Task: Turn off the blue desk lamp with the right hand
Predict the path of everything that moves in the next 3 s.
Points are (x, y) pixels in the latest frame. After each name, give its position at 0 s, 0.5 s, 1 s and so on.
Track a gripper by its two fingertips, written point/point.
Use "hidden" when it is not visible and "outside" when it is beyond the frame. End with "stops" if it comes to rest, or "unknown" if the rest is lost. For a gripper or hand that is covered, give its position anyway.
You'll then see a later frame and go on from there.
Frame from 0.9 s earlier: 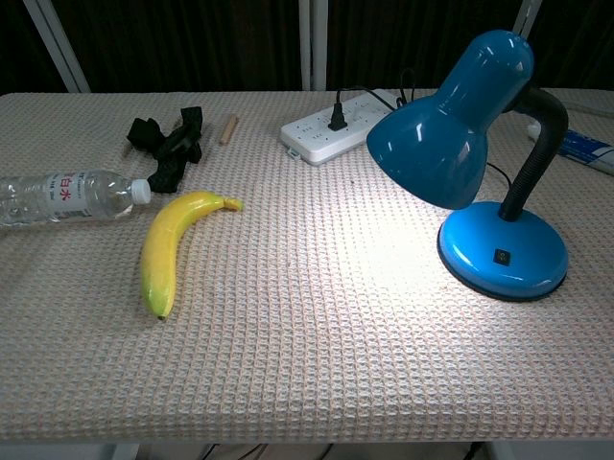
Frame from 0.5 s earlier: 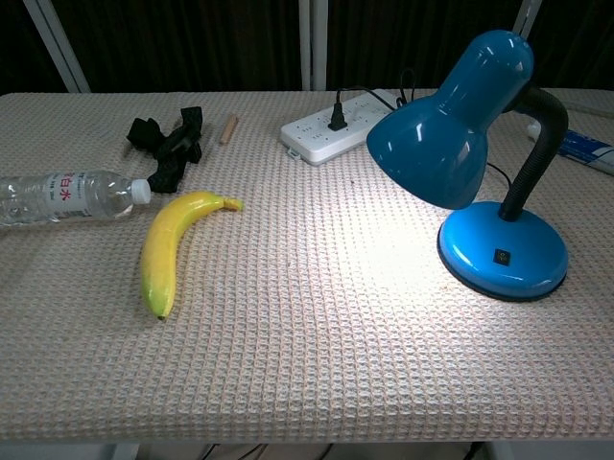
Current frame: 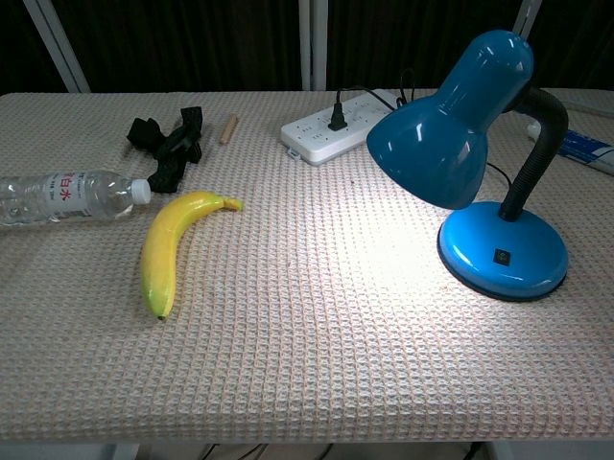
right gripper: outside outside (533, 224)/(533, 221) (501, 245)/(501, 242) (503, 255)/(503, 252) (500, 257)/(500, 254) outside

